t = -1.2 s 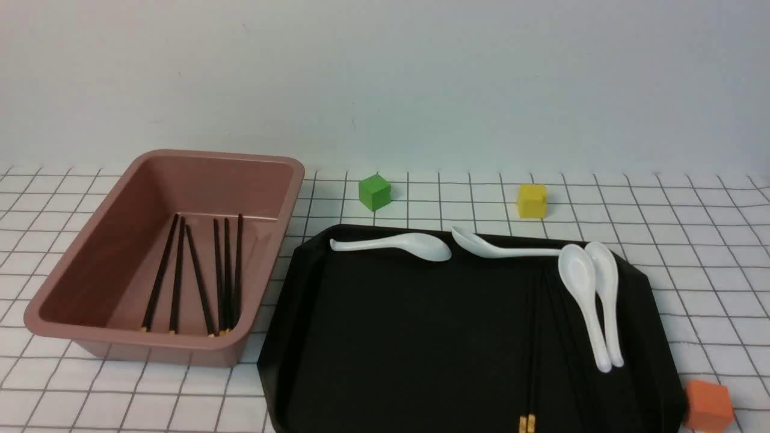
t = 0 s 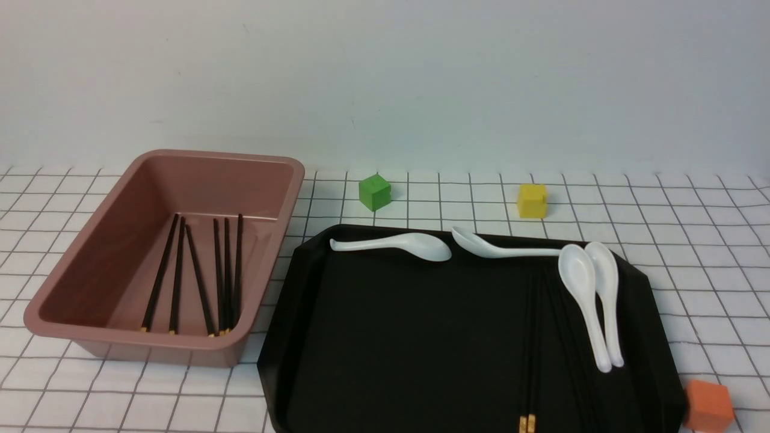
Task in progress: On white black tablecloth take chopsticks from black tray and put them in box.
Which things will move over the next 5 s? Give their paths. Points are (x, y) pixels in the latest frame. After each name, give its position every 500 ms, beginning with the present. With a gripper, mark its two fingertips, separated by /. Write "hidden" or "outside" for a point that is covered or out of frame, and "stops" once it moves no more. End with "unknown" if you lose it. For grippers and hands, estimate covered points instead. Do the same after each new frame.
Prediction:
black chopstick with gold band: (528, 351) (528, 351) (528, 351) (528, 351) (528, 351) (499, 337) (353, 266) (207, 196) (190, 277) stops
black chopstick with gold band: (535, 351) (535, 351) (535, 351) (535, 351) (535, 351) (506, 337) (359, 266) (212, 195) (207, 276) (211, 271) (211, 271)
robot's right gripper: outside outside outside outside (526, 402)/(560, 404) (516, 421)/(539, 422) (456, 372)/(472, 374) (213, 232)/(228, 231) (241, 248)/(258, 245) (572, 12)/(572, 12) (741, 344)/(742, 343)

